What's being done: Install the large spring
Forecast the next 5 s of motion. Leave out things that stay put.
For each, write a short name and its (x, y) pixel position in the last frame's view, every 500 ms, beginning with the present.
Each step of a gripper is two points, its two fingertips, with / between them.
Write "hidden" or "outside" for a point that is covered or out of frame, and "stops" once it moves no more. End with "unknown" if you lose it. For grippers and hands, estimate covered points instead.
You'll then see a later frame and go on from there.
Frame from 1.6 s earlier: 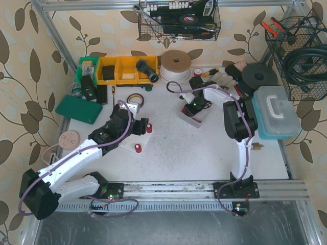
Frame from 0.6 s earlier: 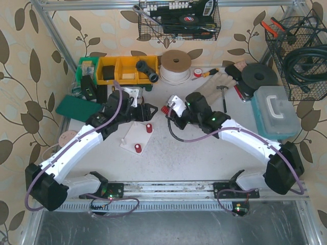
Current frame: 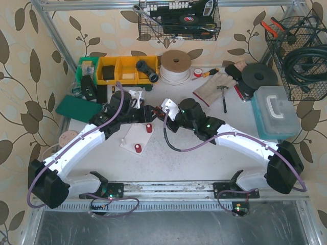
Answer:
large red spring: (157, 112) (156, 113) (147, 120) (128, 133) hidden hidden hidden (124, 140) stops
robot's left gripper: (153, 113)/(160, 112) (155, 112)/(160, 111) (154, 114)/(158, 113) (123, 127)/(128, 125) (116, 136)/(121, 134) (117, 135)/(122, 133) (118, 135)/(123, 133) (117, 135)/(127, 133) (117, 126)/(132, 124) stops
robot's right gripper: (159, 117)/(162, 112) (158, 120)/(162, 114) (157, 124)/(164, 113) (168, 120)/(182, 105) (172, 120)/(188, 107) (174, 120)/(189, 106) (174, 119)/(189, 106) (179, 119)/(194, 107) (194, 114)/(200, 110) (194, 120)/(200, 116) (194, 124)/(200, 119)

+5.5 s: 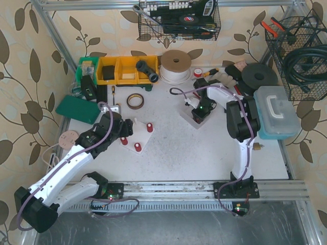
large red spring: (197, 119) (194, 104) (177, 115) (164, 125) (160, 126) (159, 126) (151, 123) hidden hidden hidden hidden
robot's left gripper: (116, 124)/(131, 123) (126, 123)/(138, 123) (145, 117)/(155, 117) (152, 121)/(161, 122) (158, 124)/(167, 126) (161, 126)/(165, 126) (152, 122)/(157, 122) (132, 112)/(138, 112) (133, 110)/(139, 111) (134, 114)/(139, 114) (133, 116)/(138, 116)
robot's right gripper: (196, 122)/(199, 120) (192, 105)/(195, 102) (172, 124)/(175, 120) (163, 130)/(166, 125) (162, 131)/(165, 127) (161, 132)/(164, 128) (161, 133)/(173, 117) (179, 129)/(194, 114) (179, 126)/(195, 112) stops

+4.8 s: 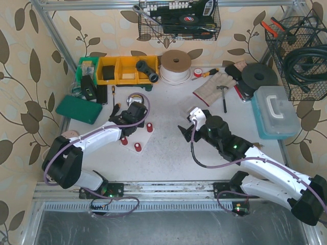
robot's left gripper: (133, 115)/(138, 115) (132, 116)/(140, 117) (124, 109)/(139, 110) (104, 102)/(121, 103) (80, 115)/(97, 112) (88, 119)/(102, 117) (93, 120)/(108, 118) (97, 116)/(112, 116) stops
robot's right gripper: (179, 126)/(195, 112) (179, 126)/(195, 113) (184, 121)/(202, 109) (218, 98)/(240, 98) (229, 107)/(250, 108) (225, 105)/(246, 105) (225, 102)/(245, 101) (220, 111)/(239, 109) (217, 110)/(235, 108) stops

